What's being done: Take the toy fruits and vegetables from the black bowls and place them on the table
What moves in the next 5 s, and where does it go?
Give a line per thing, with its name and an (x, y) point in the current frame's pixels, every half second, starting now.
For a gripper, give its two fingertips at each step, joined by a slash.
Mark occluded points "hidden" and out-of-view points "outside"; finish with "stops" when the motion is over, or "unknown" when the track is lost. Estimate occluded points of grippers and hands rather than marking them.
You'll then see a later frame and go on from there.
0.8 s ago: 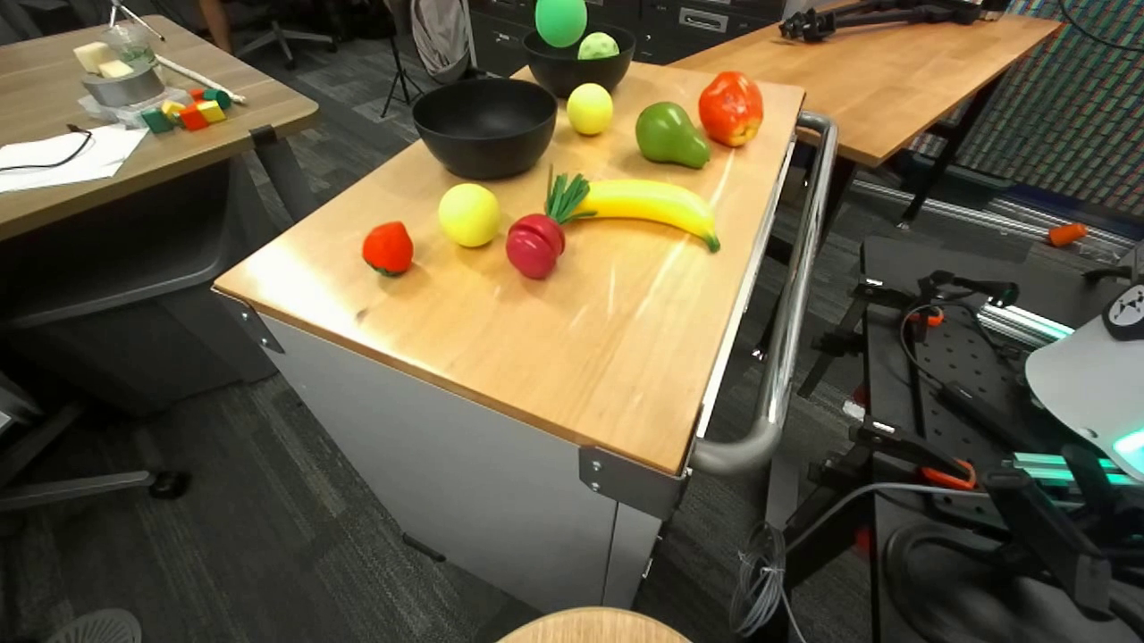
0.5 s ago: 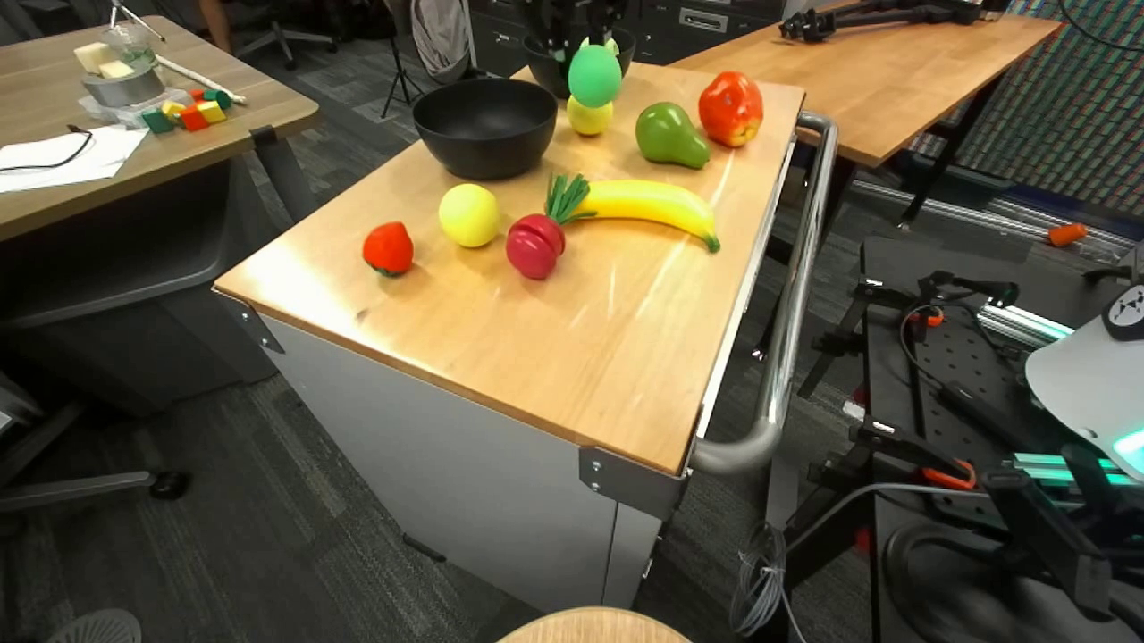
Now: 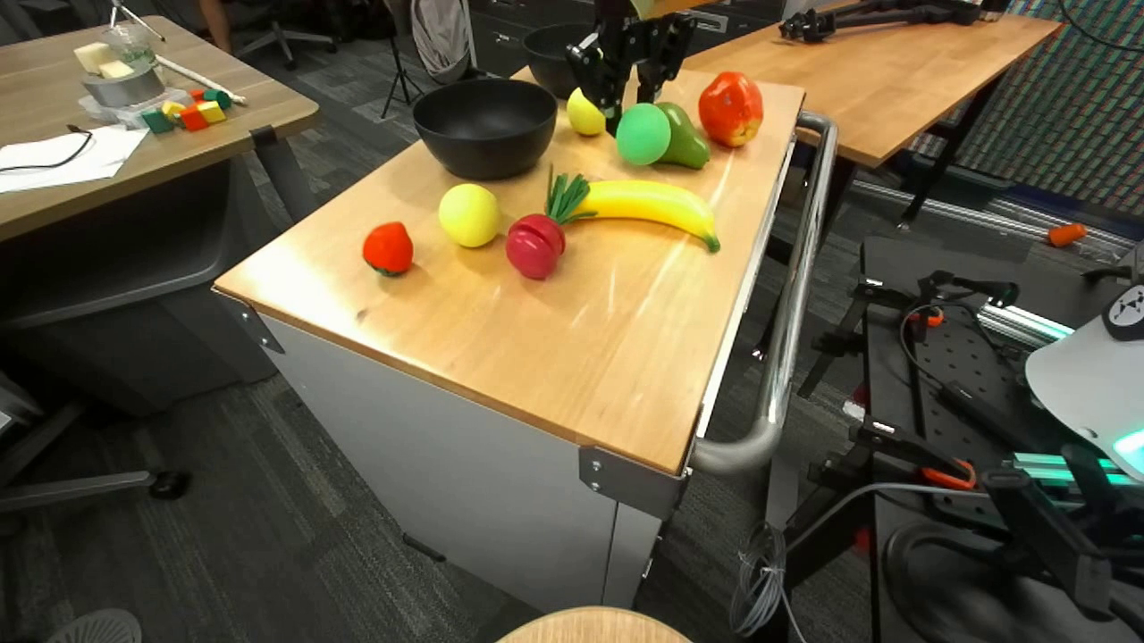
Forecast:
green ball: (643, 134) (632, 141) (656, 157) stops
gripper: (640, 123)/(615, 134) (634, 121)/(600, 130) outside outside (595, 7)/(543, 18) (594, 26)/(545, 41) (604, 32)/(557, 52) (606, 35)/(560, 58) (601, 40)/(561, 63) (609, 46)/(574, 72) (596, 70)/(586, 79)

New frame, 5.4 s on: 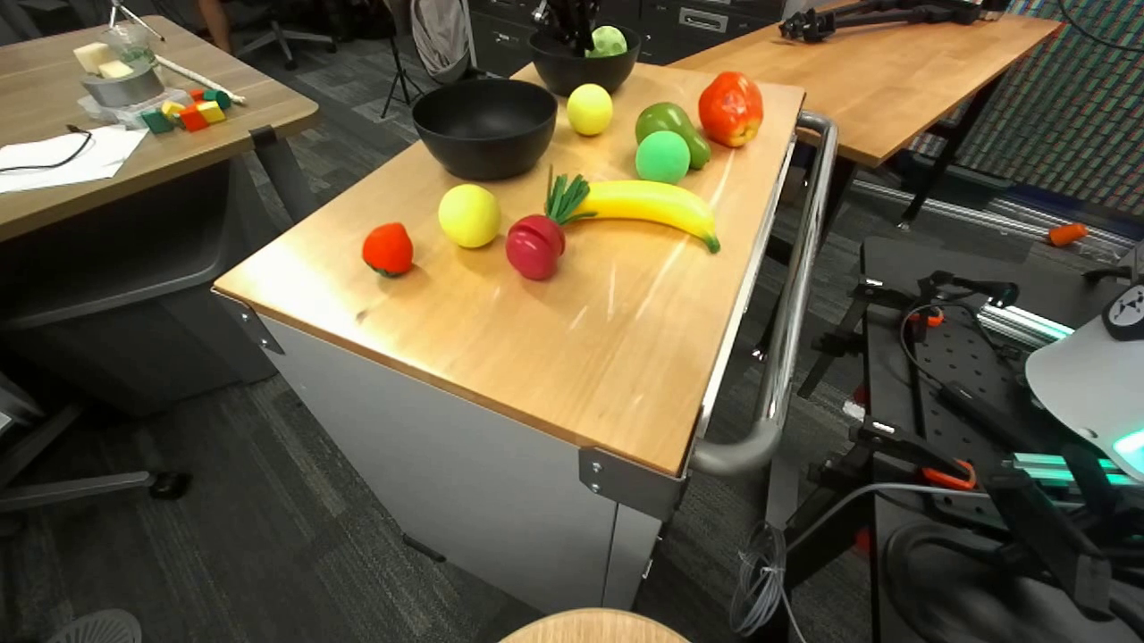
light green toy cabbage: (606, 46) (562, 57) (575, 56) (591, 55) (608, 54) (605, 55) (600, 55) (579, 21) hidden hidden (620, 82)
gripper: (588, 49)/(580, 57) outside/(564, 25) outside/(562, 40) (610, 29)/(569, 60) (615, 39)/(574, 68) (613, 41)/(574, 72) (609, 53)/(585, 73) (591, 28)/(573, 45) outside outside (634, 91)/(618, 108)

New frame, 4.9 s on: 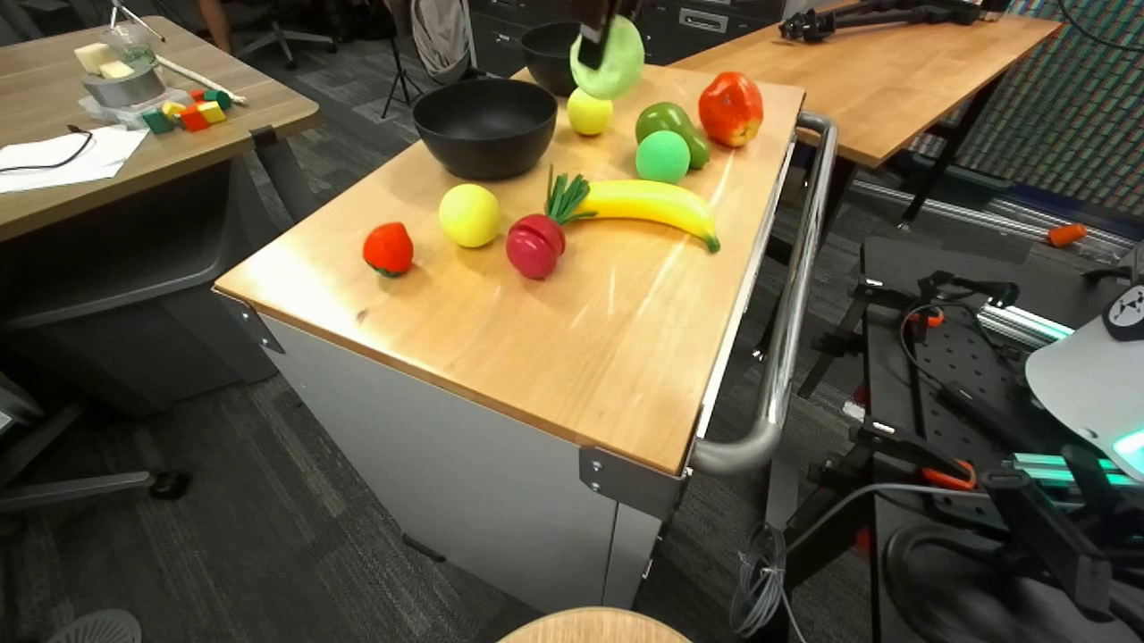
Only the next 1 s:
light green toy cabbage: (606, 57) (660, 151) (706, 232)
gripper: (607, 50)/(588, 65) (697, 186)/(691, 209) (689, 224)/(687, 250)

